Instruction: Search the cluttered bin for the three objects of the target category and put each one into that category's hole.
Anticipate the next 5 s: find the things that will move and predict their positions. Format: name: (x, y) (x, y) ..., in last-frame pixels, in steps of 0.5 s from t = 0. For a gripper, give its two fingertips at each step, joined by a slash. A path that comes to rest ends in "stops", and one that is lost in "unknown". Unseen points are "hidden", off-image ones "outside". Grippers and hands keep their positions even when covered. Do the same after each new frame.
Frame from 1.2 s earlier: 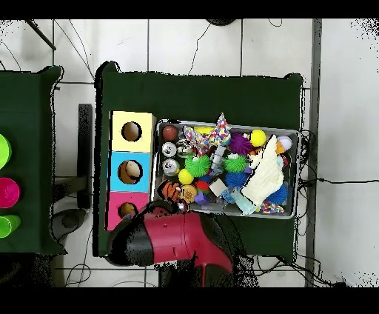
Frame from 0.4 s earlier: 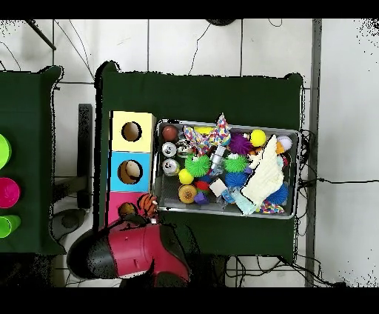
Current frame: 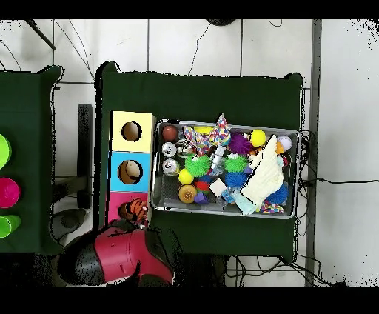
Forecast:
orange striped toy tiger: (139, 211) (142, 212) (146, 218) (143, 226) (138, 229) (136, 226) (137, 223) stops
gripper: (146, 218)/(146, 218) (150, 217)/(150, 217) (154, 227)/(154, 227) (150, 236)/(150, 236) (139, 238)/(139, 238) (140, 232)/(140, 232) stops

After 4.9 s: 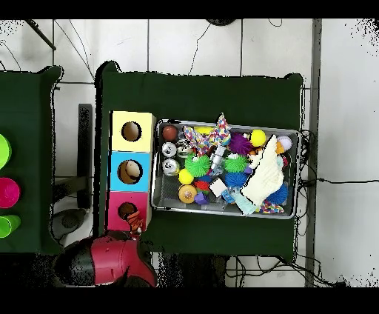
orange striped toy tiger: (136, 223) (130, 213) (125, 203) (122, 194) (123, 189) (129, 189) (134, 178) (132, 172) stops
gripper: (139, 232)/(139, 232) (137, 228)/(137, 228) (129, 209)/(129, 209) (124, 197)/(124, 197) (124, 194)/(124, 194) (131, 194)/(131, 194) (137, 196)/(137, 196) (137, 202)/(137, 202) (136, 206)/(136, 206) (135, 206)/(135, 206) (145, 199)/(145, 199)

